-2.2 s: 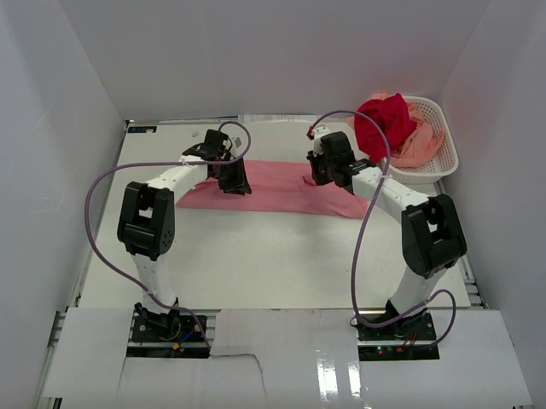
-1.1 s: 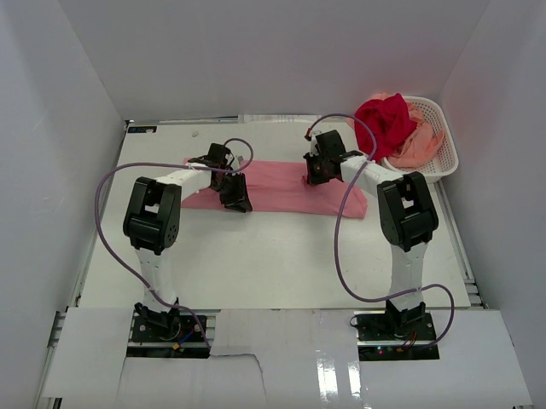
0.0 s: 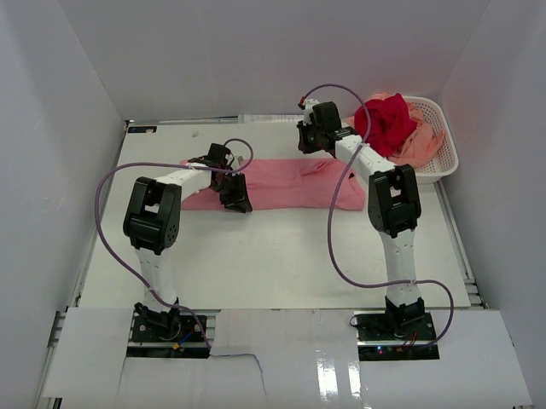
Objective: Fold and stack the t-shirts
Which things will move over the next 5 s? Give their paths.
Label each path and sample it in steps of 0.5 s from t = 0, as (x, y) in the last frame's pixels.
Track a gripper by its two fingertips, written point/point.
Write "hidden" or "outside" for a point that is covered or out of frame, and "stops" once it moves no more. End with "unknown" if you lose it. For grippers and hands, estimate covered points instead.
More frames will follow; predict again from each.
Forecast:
robot's left gripper: (246, 211)/(251, 210) (246, 211)/(251, 210) (245, 211)/(251, 210) (245, 211)/(251, 210) (245, 211)/(251, 209) (233, 171)/(239, 168) (216, 186)/(222, 183) (209, 182)/(215, 179) (208, 182)/(214, 179) (205, 170)/(211, 167) (206, 176)/(209, 174)
robot's right gripper: (300, 147)/(300, 147) (309, 163)/(318, 161) (305, 174)/(315, 173) (302, 169)/(311, 168) (295, 161)/(304, 161) (309, 156)/(318, 156) (326, 198)/(326, 198) (334, 204)/(334, 204) (340, 203)/(340, 203) stops

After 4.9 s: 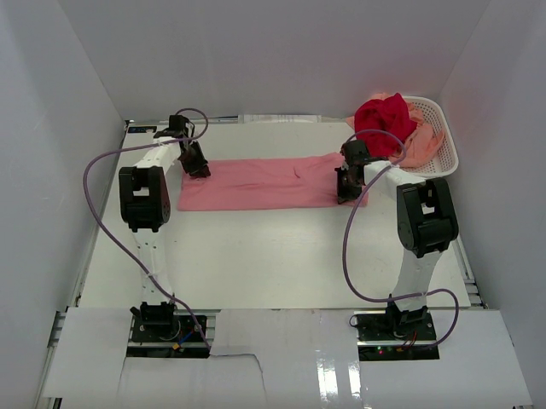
pink t-shirt: (273, 183) (271, 183) (258, 185) (259, 194) (268, 206) (272, 213) stops
robot's left gripper: (206, 176)/(210, 174) (205, 176)/(206, 176) (199, 202)/(200, 201) (214, 231)/(216, 230) (239, 269)/(242, 268) (257, 289)/(260, 288) (271, 296)/(274, 295) (290, 285)/(294, 284) (261, 213)/(265, 211) (258, 172)/(261, 171) (270, 159)/(273, 157)
robot's right gripper: (340, 202)/(340, 202) (340, 201)/(340, 201) (333, 178)/(333, 178) (321, 157)/(322, 157) (315, 154)/(315, 155) (309, 153)/(309, 153) (306, 154)/(306, 154) (303, 153)/(304, 153) (305, 149)/(309, 151) (299, 241)/(304, 241) (286, 260)/(288, 260)

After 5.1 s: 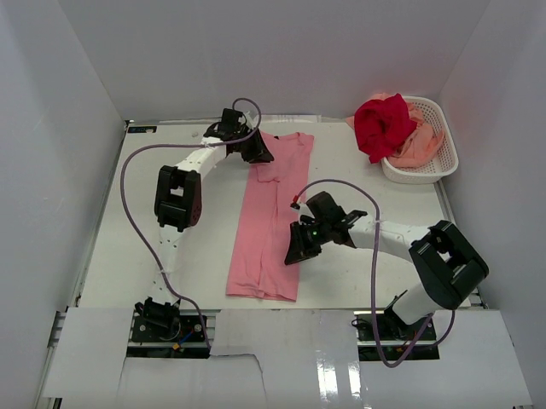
pink t-shirt: (272, 215) (271, 215) (266, 215) (262, 214) stops
robot's left gripper: (271, 161)/(274, 159) (272, 168)/(275, 166) (249, 161)/(252, 159) (244, 156)/(247, 154) (247, 151)/(250, 148) (268, 152)/(271, 150) (272, 163)/(274, 161) (271, 163)/(275, 161) (271, 163)/(275, 161) (272, 163)/(275, 161) (266, 148)/(269, 146)
robot's right gripper: (285, 262)/(287, 261) (289, 275)/(289, 275) (289, 275)/(289, 275) (283, 264)/(289, 263) (276, 280)/(284, 276) (268, 285)/(275, 281) (262, 287)/(268, 283) (265, 286)/(266, 286) (265, 293)/(265, 293) (260, 303)/(268, 298) (256, 281)/(266, 275)

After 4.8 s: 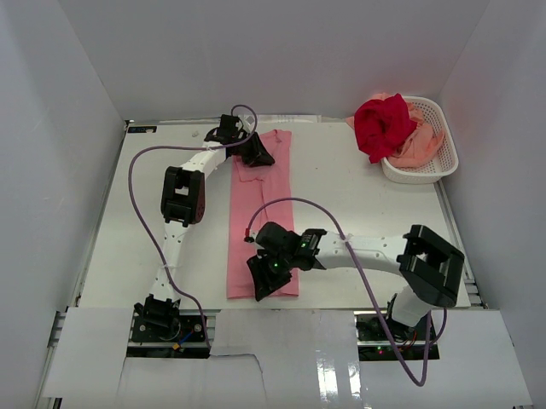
robot's left gripper: (271, 163)/(274, 161) (243, 136)/(248, 133) (226, 257)/(231, 253) (226, 268)/(232, 263) (222, 277)/(233, 267) (221, 290)/(232, 279) (221, 290)/(230, 280) (224, 289)/(233, 280) (230, 292)/(239, 283) (239, 291)/(239, 290) (241, 288)/(241, 288)
robot's right gripper: (257, 298)/(265, 293) (276, 272)/(285, 268) (297, 292)/(306, 293) (288, 292)/(299, 294) (287, 290)/(295, 293) (292, 292)/(293, 292) (294, 288)/(294, 288) stops

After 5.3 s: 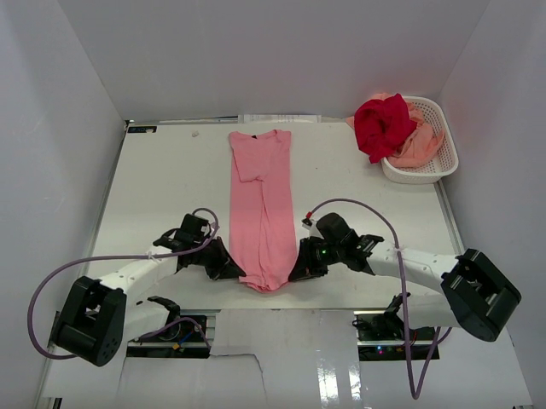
pink t-shirt: (262, 210) (261, 202) (260, 193) (260, 189) (260, 187) (260, 185) (260, 183) stops
robot's left gripper: (245, 275)/(245, 275) (237, 250)/(237, 250) (238, 230)/(238, 230) (238, 222)/(238, 222) (238, 215)/(238, 215) (240, 202)/(240, 202) (237, 192)/(237, 192) (237, 190)/(237, 190) (238, 186)/(238, 186) (239, 184)/(239, 184) (236, 185)/(243, 177)
robot's right gripper: (289, 278)/(289, 278) (293, 258)/(293, 258) (284, 239)/(284, 239) (285, 229)/(285, 229) (286, 224)/(286, 224) (284, 212)/(284, 212) (281, 197)/(281, 197) (282, 197)/(282, 197) (281, 190)/(281, 190) (282, 186)/(282, 186) (275, 184)/(287, 185)

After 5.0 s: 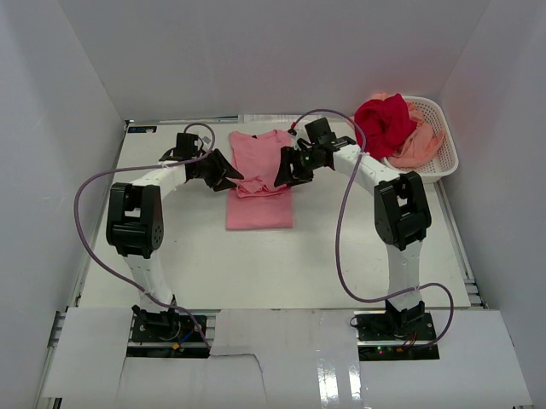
pink t-shirt: (259, 181) (259, 181) (259, 181) (260, 180) (260, 180) (261, 179) (261, 179) (263, 182) (263, 182) (264, 185) (263, 192)
robot's left gripper: (236, 185)/(242, 177) (224, 161)/(233, 154) (241, 210)/(241, 210) (262, 215)/(262, 215) (259, 219)/(259, 219) (261, 219)/(261, 219) (261, 220)/(261, 220) (260, 224)/(260, 224) (260, 225)/(260, 225) (262, 227)/(262, 227) (260, 236)/(260, 236)
robot's right gripper: (275, 184)/(286, 185) (280, 184)/(292, 183) (274, 196)/(274, 196) (259, 203)/(259, 203) (259, 202)/(259, 202) (260, 199)/(260, 199) (258, 193)/(258, 193) (265, 160)/(265, 160) (276, 157)/(276, 157) (278, 177)/(278, 177) (273, 189)/(273, 189)

